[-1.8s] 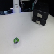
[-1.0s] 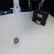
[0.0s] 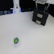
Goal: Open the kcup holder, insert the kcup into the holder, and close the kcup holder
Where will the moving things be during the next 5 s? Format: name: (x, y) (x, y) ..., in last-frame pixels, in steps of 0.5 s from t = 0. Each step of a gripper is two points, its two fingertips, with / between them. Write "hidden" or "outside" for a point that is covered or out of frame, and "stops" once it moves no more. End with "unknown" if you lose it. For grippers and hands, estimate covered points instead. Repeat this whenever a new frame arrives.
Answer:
black k-cup holder drawer with grey handle: (41, 14) (41, 14) (41, 14) (41, 14) (41, 14) (41, 14) (40, 15) (40, 16) (40, 16) (40, 17) (40, 17)
robot gripper with teal finger pads: (37, 10)/(44, 12) (37, 12)/(45, 14) (37, 14)/(44, 16) (37, 15)/(43, 18) (37, 16)/(43, 18) (37, 16)/(42, 18) (36, 18)/(42, 20) (36, 19)/(42, 21) (36, 20)/(41, 22) (36, 20)/(41, 22) (35, 21)/(41, 22)

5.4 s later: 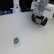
black k-cup holder drawer with grey handle: (40, 17) (40, 18) (39, 19) (39, 20) stops
robot gripper with teal finger pads: (35, 21)/(41, 23) (35, 22)/(41, 24) (35, 23)/(41, 26) (34, 26)/(40, 29) (32, 26)/(40, 31) (28, 27)/(36, 34) (22, 30)/(28, 38) (18, 35)/(20, 43) (16, 38)/(18, 45) (16, 39)/(16, 46) (16, 40)/(17, 45)

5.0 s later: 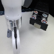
white k-cup with green lid: hidden hidden (25, 29) (29, 24) (34, 18) (39, 12) (41, 11) (41, 12) (39, 14) (39, 15) (39, 17)
robot gripper with teal finger pads: (16, 40)/(17, 45) (19, 33)/(21, 39) (23, 27)/(26, 33) (27, 21)/(31, 25) (32, 14)/(37, 17) (37, 9)/(42, 11) (39, 8)/(44, 10) (39, 10)/(44, 11) (37, 12)/(42, 13) (38, 13)/(42, 15) (37, 15)/(43, 16)

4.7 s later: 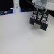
white k-cup with green lid: (40, 16) (39, 17) (39, 17) (39, 17) (39, 17) hidden hidden hidden hidden hidden hidden
black k-cup holder drawer with grey handle: (39, 20) (39, 20) (39, 20) (39, 20) (39, 20) (39, 20) (39, 20) (40, 18) (40, 17) (40, 15) (41, 14)
robot gripper with teal finger pads: (38, 14)/(42, 15) (37, 15)/(43, 17) (37, 15)/(45, 16) (34, 15)/(42, 16) (28, 22)/(38, 24) (31, 25)/(40, 27) (33, 26)/(42, 27) (35, 24)/(43, 25) (38, 23)/(44, 23) (39, 21)/(45, 21) (40, 19)/(46, 18)

